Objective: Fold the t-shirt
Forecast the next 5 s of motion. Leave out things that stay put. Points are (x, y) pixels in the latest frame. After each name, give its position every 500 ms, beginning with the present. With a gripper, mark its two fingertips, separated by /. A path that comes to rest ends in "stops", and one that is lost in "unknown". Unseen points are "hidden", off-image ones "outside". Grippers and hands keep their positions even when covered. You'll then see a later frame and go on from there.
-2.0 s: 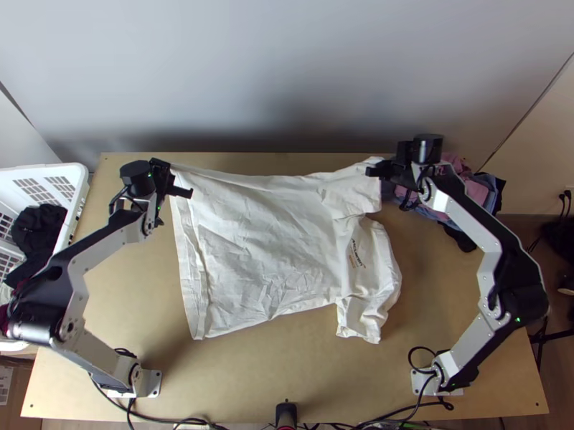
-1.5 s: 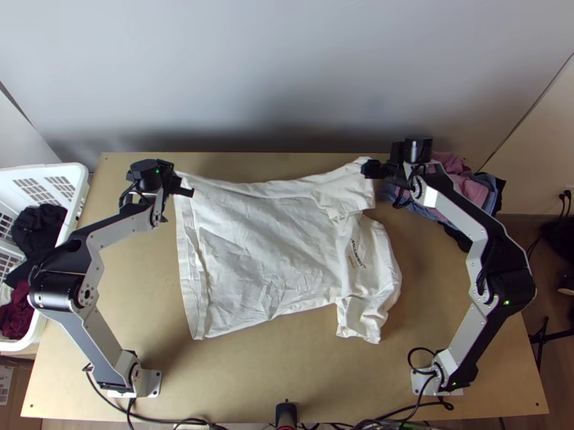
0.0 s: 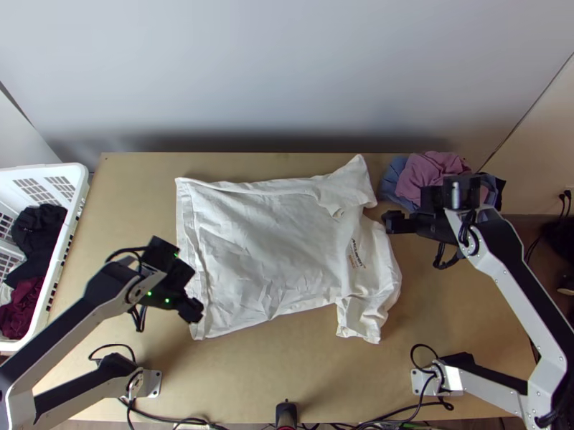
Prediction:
white printed t-shirt: (284, 247) (284, 247) (284, 247) (282, 247) (273, 250) stops
robot's left gripper: (186, 300)/(202, 314) (193, 319)/(207, 332) (192, 324)/(192, 324) (161, 306)/(161, 306) (144, 307)/(144, 307) (141, 273)/(163, 281) (162, 231)/(185, 236) (171, 237)/(192, 241) (185, 239)/(185, 239) (165, 226)/(165, 226) (162, 226)/(165, 226)
robot's right gripper: (378, 216)/(409, 215) (376, 224)/(407, 220) (378, 226)/(409, 221) (378, 230)/(409, 224) (380, 237)/(410, 230) (376, 243)/(406, 236) (371, 247)/(401, 240) (373, 247)/(403, 240) (374, 246)/(404, 240) (373, 247)/(403, 241) (370, 250)/(400, 243)

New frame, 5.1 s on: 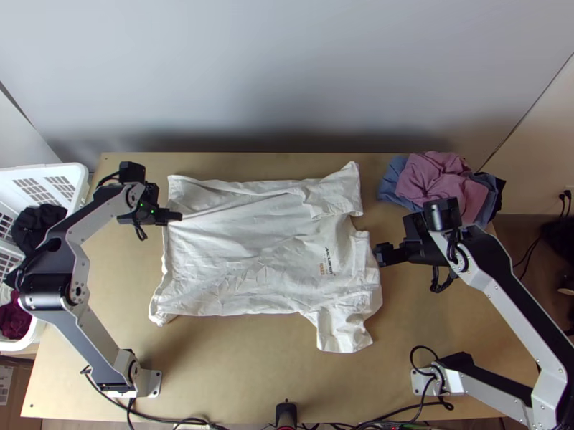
robot's left gripper: (160, 224)/(166, 224) (150, 209)/(178, 211) (182, 254)/(208, 263) (184, 268)/(209, 278) (175, 273)/(201, 282) (173, 273)/(199, 283) (172, 274)/(199, 283) (170, 274)/(196, 282) (171, 269)/(197, 278) (148, 225)/(178, 231) (140, 172)/(170, 176)
robot's right gripper: (370, 251)/(400, 244) (370, 262)/(400, 254) (345, 299)/(371, 282) (350, 341)/(372, 321) (367, 326)/(387, 302) (363, 322)/(382, 297) (349, 338)/(365, 310) (336, 354)/(351, 326) (363, 365)/(379, 337) (354, 275)/(378, 256) (348, 259)/(374, 242)

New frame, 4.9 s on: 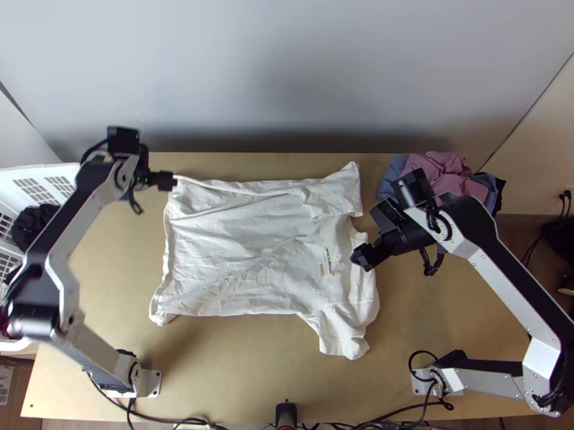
robot's left gripper: (136, 179)/(166, 182) (156, 174)/(184, 178) (158, 172)/(183, 176) (165, 176)/(180, 178) (166, 181)/(175, 182) (174, 181)/(174, 181) (178, 180)/(178, 180) (179, 179)/(179, 179) (178, 177)/(178, 177) (175, 174)/(175, 174) (160, 165)/(161, 165)
robot's right gripper: (348, 261)/(374, 244) (346, 256)/(373, 241) (347, 259)/(374, 245) (348, 259)/(375, 245) (348, 257)/(375, 244) (346, 251)/(373, 238) (324, 224)/(349, 209) (304, 221)/(326, 202) (314, 213)/(321, 206) (322, 191)/(322, 191) (327, 165)/(327, 165)

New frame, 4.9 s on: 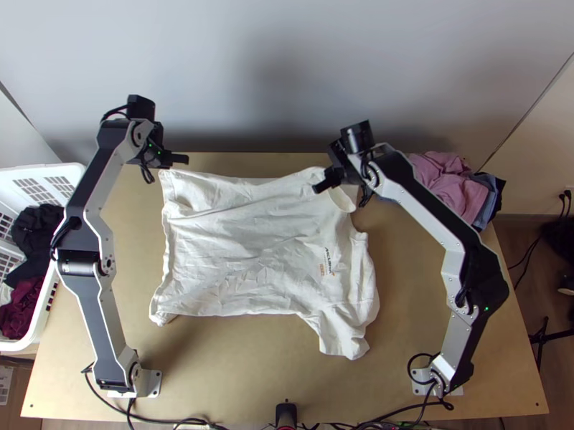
white printed t-shirt: (268, 248) (267, 245) (268, 247) (269, 252) (270, 256) (270, 256) (267, 252) (268, 254) (270, 258) stops
robot's left gripper: (164, 167)/(164, 167) (158, 158)/(158, 158) (165, 155)/(165, 155) (164, 181)/(165, 181) (163, 195)/(163, 195) (155, 183)/(155, 183) (147, 155)/(147, 155) (160, 173)/(160, 173) (164, 197)/(164, 197) (158, 215)/(158, 215) (167, 236)/(167, 236)
robot's right gripper: (326, 170)/(326, 170) (333, 162)/(333, 162) (337, 172)/(337, 172) (339, 182)/(339, 182) (339, 204)/(339, 204) (340, 216)/(340, 216) (336, 196)/(337, 195) (334, 195)/(335, 195) (337, 205)/(338, 204) (345, 225)/(345, 225) (344, 244)/(344, 244)

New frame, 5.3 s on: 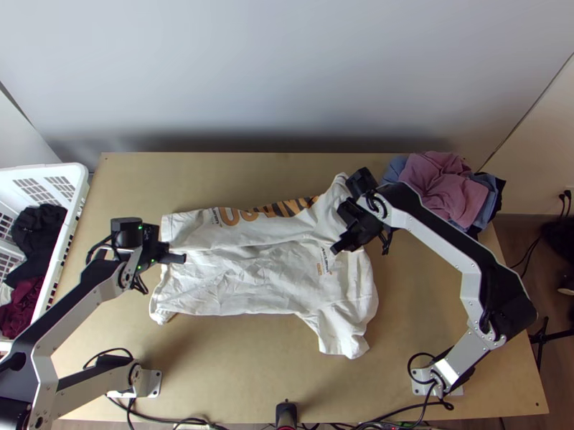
robot's left gripper: (167, 246)/(167, 246) (154, 249)/(175, 252) (142, 296)/(166, 300) (136, 320)/(160, 322) (146, 319)/(168, 319) (153, 316)/(166, 316) (159, 312)/(159, 312) (158, 311)/(158, 311) stops
robot's right gripper: (343, 248)/(343, 248) (334, 253)/(358, 240) (346, 243)/(373, 229) (350, 248)/(378, 234) (352, 264)/(379, 248) (353, 273)/(379, 255) (344, 323)/(361, 293) (336, 366)/(342, 328) (319, 363)/(324, 326) (316, 353)/(322, 321) (321, 330)/(321, 329)

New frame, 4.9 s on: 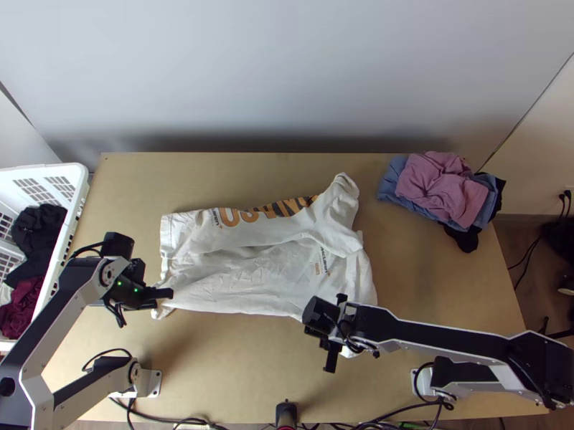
white printed t-shirt: (270, 262) (271, 254) (272, 246) (273, 239) (272, 234) (270, 231) (268, 230) (267, 228) stops
robot's left gripper: (155, 309)/(155, 309) (153, 306)/(153, 306) (148, 292)/(148, 292) (144, 283)/(144, 283) (136, 264)/(136, 264) (134, 235)/(134, 235) (137, 224)/(137, 224) (145, 216)/(145, 216) (148, 212)/(148, 212) (157, 216)/(157, 216) (151, 229)/(173, 234)
robot's right gripper: (320, 335)/(321, 330) (335, 299)/(335, 298) (352, 272)/(352, 271) (349, 250)/(350, 249) (346, 224)/(347, 222) (346, 203)/(347, 202) (344, 194)/(344, 193) (337, 188)/(337, 187) (329, 180)/(330, 180) (330, 188)/(331, 188) (323, 194)/(344, 177)

